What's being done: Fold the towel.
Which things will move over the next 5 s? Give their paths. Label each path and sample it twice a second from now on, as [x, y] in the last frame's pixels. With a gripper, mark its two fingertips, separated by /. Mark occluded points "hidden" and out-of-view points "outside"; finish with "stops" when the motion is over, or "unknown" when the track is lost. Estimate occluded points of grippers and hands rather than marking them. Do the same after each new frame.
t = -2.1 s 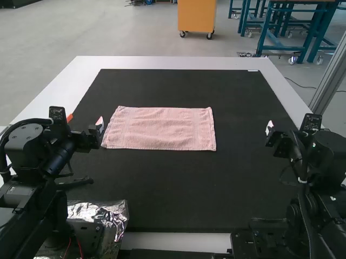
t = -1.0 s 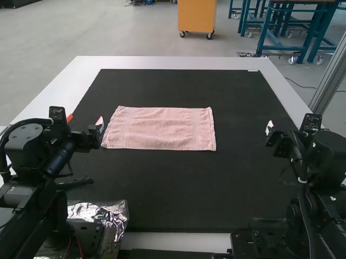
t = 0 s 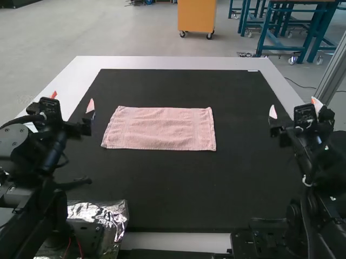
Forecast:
robot's left gripper: [55, 97]/[90, 102] [51, 60]/[86, 63] [81, 97]/[106, 96] [87, 106]/[110, 105] [91, 110]/[113, 109] [94, 112]/[115, 112] [97, 113]/[117, 113] [99, 116]/[118, 116] [114, 115]/[114, 115] [115, 112]/[115, 112] [114, 110]/[114, 110]
robot's right gripper: [276, 106]/[312, 96] [282, 56]/[320, 47] [246, 100]/[269, 96] [227, 108]/[247, 104] [210, 109]/[229, 106] [207, 114]/[225, 110] [206, 114]/[223, 110] [205, 118]/[223, 115] [211, 116]/[211, 116] [211, 108]/[211, 108] [219, 106]/[219, 106]

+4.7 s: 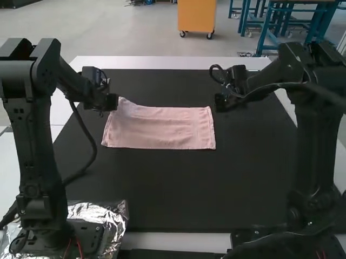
pink towel: [159, 126] [159, 126] [159, 126] [159, 126] [159, 126] [161, 128] [163, 129] [165, 132] [165, 138] [166, 141] [166, 142]
robot's left gripper: [115, 106]/[115, 106] [113, 108]/[113, 108] [113, 108]/[113, 108] [113, 107]/[113, 107] [115, 107]/[115, 107] [115, 109]/[115, 109] [113, 111]/[113, 111] [111, 112]/[111, 112] [108, 125]/[108, 125] [101, 142]/[111, 143] [93, 125]/[116, 125]
robot's right gripper: [215, 104]/[215, 104] [217, 104]/[222, 104] [204, 111]/[221, 109] [200, 113]/[217, 110] [208, 114]/[208, 114] [212, 110]/[212, 110] [215, 108]/[215, 108] [220, 110]/[220, 110] [222, 130]/[223, 130] [219, 144]/[226, 144] [213, 128]/[232, 128]

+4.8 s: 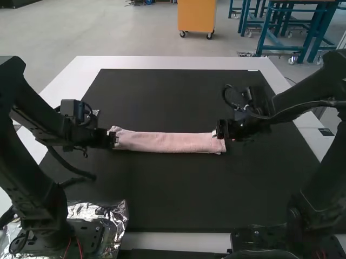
pink towel: [166, 142] [166, 142] [169, 141] [178, 139] [180, 134] [167, 135] [161, 136] stops
robot's left gripper: [94, 139]/[116, 140] [93, 123]/[115, 122] [93, 124]/[115, 123] [93, 119]/[115, 118] [91, 115]/[114, 114] [83, 114]/[106, 112] [80, 118]/[103, 117] [79, 117]/[103, 116] [78, 117]/[101, 116] [66, 113]/[92, 112] [77, 105]/[103, 105]
robot's right gripper: [213, 135]/[232, 134] [210, 135]/[229, 134] [212, 142]/[216, 141] [234, 131]/[234, 131] [202, 120]/[202, 120] [161, 127]/[161, 127] [144, 133]/[147, 132] [129, 110]/[140, 107] [153, 121]/[153, 121] [153, 135]/[153, 135] [153, 134]/[153, 134]

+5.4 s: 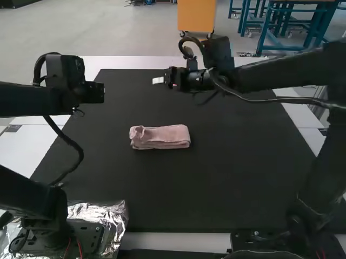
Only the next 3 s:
robot's left gripper: [72, 90]/[99, 90] [37, 48]/[73, 45] [21, 42]/[60, 41] [32, 57]/[68, 57] [65, 90]/[95, 95] [80, 116]/[106, 118] [80, 118]/[107, 121]
robot's right gripper: [154, 83]/[171, 83] [213, 36]/[237, 36] [272, 49]/[304, 48] [318, 33]/outside [263, 102]/[298, 91] [252, 120]/[281, 109] [264, 124]/[293, 124]

